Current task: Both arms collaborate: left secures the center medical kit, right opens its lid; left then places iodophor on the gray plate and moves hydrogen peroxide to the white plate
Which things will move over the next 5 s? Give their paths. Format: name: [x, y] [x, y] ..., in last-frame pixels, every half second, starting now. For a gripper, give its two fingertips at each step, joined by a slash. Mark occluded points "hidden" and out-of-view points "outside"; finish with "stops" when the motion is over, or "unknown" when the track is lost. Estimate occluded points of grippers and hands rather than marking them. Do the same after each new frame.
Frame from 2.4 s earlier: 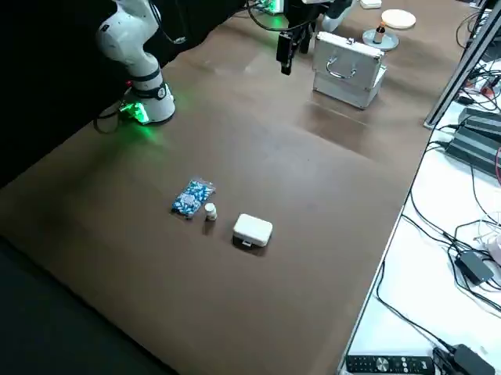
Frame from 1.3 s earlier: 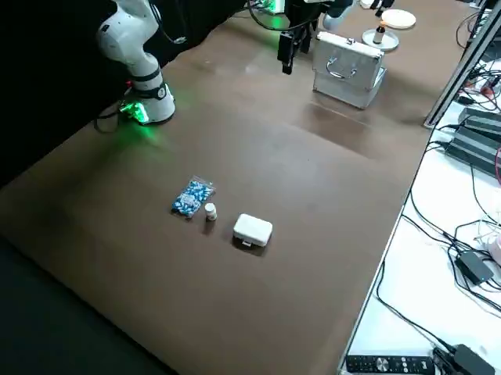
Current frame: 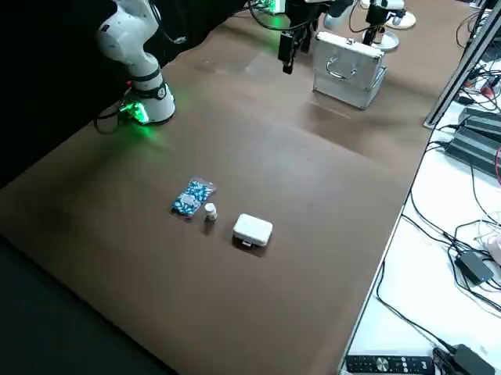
robot's left gripper: [364, 54]/[367, 50] [357, 61]/[361, 56] [357, 61]/[360, 57] [355, 63]/[358, 59] [354, 64]/[358, 60] [353, 66]/[356, 62] [352, 67]/[356, 63] [352, 67]/[355, 64] [352, 67]/[355, 65] [356, 62]/[358, 60] [375, 38]/[376, 36]

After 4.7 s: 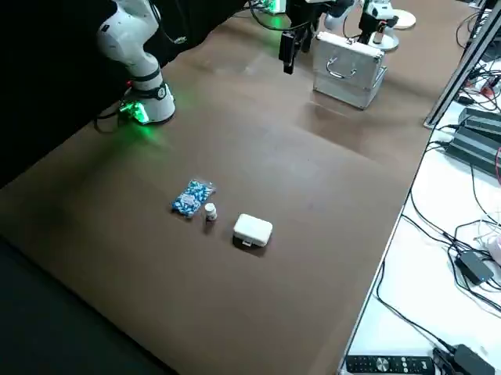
white bottle with green label: hidden hidden [409, 16] hidden hidden hidden hidden hidden [399, 4] [397, 6] [397, 8]
robot's left gripper: [359, 56]/[361, 54] [384, 28]/[384, 26] [400, 7]/[399, 7] outside outside outside outside outside outside outside outside

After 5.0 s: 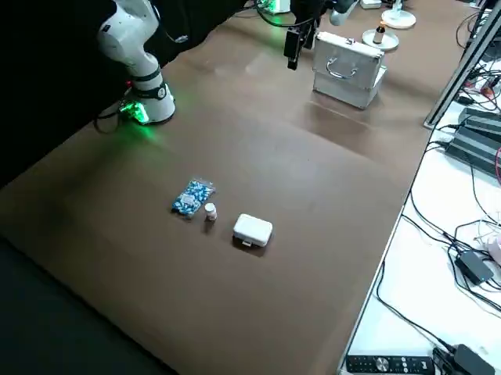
robot's left gripper: outside outside outside outside outside outside [409, 3]/outside outside outside outside outside

